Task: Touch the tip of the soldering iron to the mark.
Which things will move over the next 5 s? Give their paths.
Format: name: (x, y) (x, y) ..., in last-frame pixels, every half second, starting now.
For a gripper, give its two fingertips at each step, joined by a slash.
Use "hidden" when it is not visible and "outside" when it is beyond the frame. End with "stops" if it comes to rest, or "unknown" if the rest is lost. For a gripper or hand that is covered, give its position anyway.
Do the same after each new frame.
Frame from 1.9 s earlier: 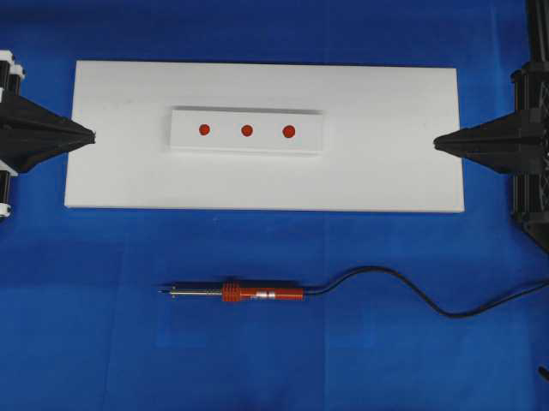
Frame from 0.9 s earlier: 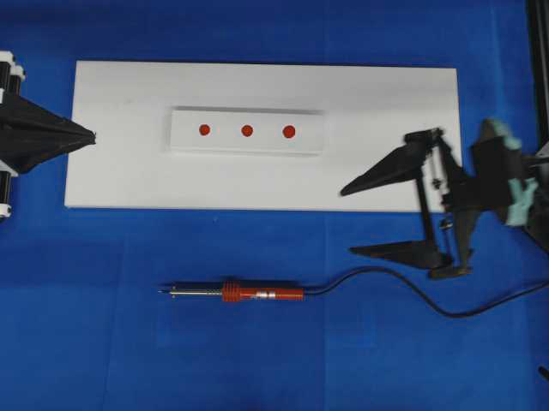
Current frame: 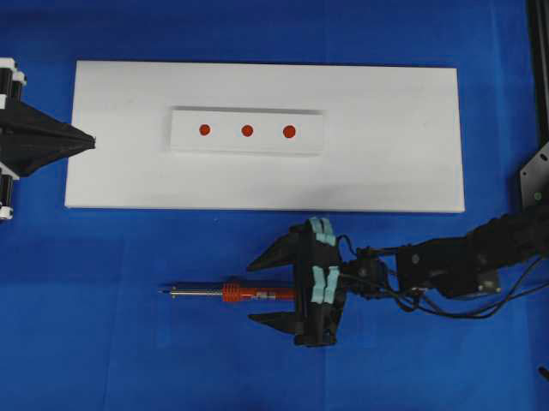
red-handled soldering iron: (238, 293) (238, 294) (238, 297) (240, 282) (250, 265) (259, 222) (267, 151) (275, 80) (298, 91) stops
robot's right gripper: (250, 318)/(254, 267) (245, 310)/(247, 284) (247, 301)/(248, 294) (247, 287)/(248, 279) (267, 269)/(267, 260) (268, 248)/(267, 240) (277, 145)/(277, 137) (287, 87)/(288, 79) (311, 99)/(312, 91) stops

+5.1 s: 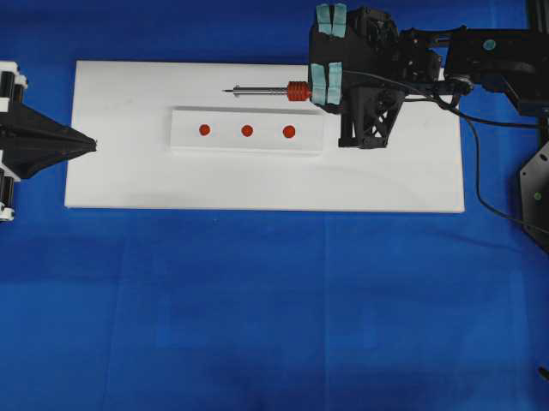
red-handled soldering iron: (301, 92) (288, 106) (276, 121) (270, 127) (270, 126) (271, 120) (272, 113) (279, 106) (296, 96) (321, 93) (341, 95)
robot's right gripper: (311, 98)/(312, 90) (300, 113)/(301, 106) (284, 130)/(285, 123) (284, 131)/(285, 124) (284, 131)/(285, 124) (284, 131)/(285, 124) (284, 132)/(285, 125) (289, 100)/(290, 92) (293, 96)/(295, 88) (345, 104)/(346, 96) (352, 103)/(353, 95)

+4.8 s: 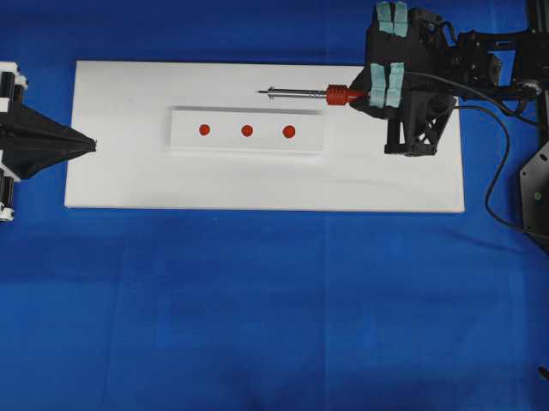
red-handled soldering iron: (341, 95) (341, 95) (339, 99) (321, 118) (312, 128) (312, 128) (312, 128) (312, 128) (314, 121) (319, 106) (325, 87)
robot's right gripper: (352, 103)/(353, 95) (352, 103)/(353, 95) (350, 104)/(352, 96) (332, 124)/(333, 117) (326, 132)/(327, 125) (326, 134)/(327, 127) (326, 134)/(327, 127) (326, 134)/(327, 127) (327, 132)/(328, 125) (335, 98)/(336, 90) (337, 94)/(338, 85)

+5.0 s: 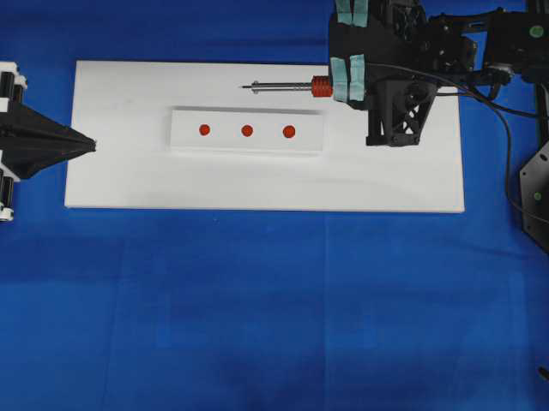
red-handled soldering iron: (325, 86) (359, 92) (388, 93) (384, 100) (368, 115) (357, 127) (354, 131) (354, 130) (354, 130) (356, 122) (362, 133)
robot's right gripper: (337, 94)/(338, 85) (372, 99)/(373, 91) (401, 101)/(402, 93) (401, 101)/(402, 93) (389, 114)/(390, 106) (367, 140)/(368, 132) (368, 136)/(369, 129) (368, 136)/(369, 129) (368, 136)/(369, 129) (369, 131)/(370, 124) (383, 99)/(384, 90)

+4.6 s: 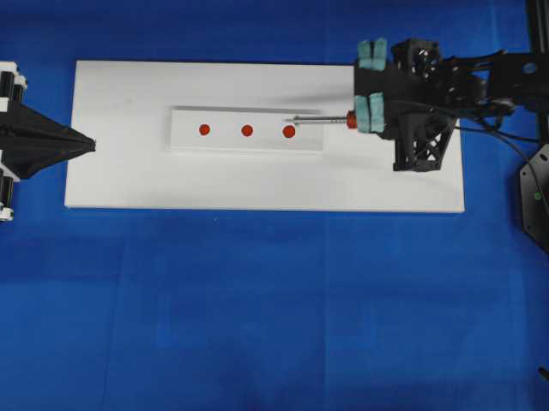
red-handled soldering iron: (357, 120) (363, 136) (370, 151) (374, 176) (372, 239) (315, 254) (272, 261) (237, 270) (235, 289) stops
robot's right gripper: (370, 125)/(371, 118) (384, 98)/(385, 90) (384, 100)/(385, 92) (387, 194)/(388, 186) (387, 259)/(388, 251) (331, 263)/(332, 254) (249, 261)/(251, 252) (241, 269)/(243, 261) (241, 294)/(242, 287) (240, 299)/(242, 291) (240, 318)/(249, 266)

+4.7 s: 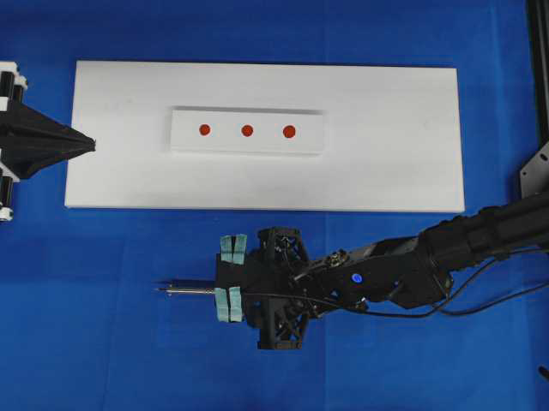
robot's right gripper: (240, 311)/(244, 281) (240, 318)/(249, 262) (254, 302)/(265, 238) (259, 178)/(279, 122) (307, 146)/(328, 89) (427, 137)/(443, 76) (456, 164)/(465, 106) (447, 173)/(454, 119) stops

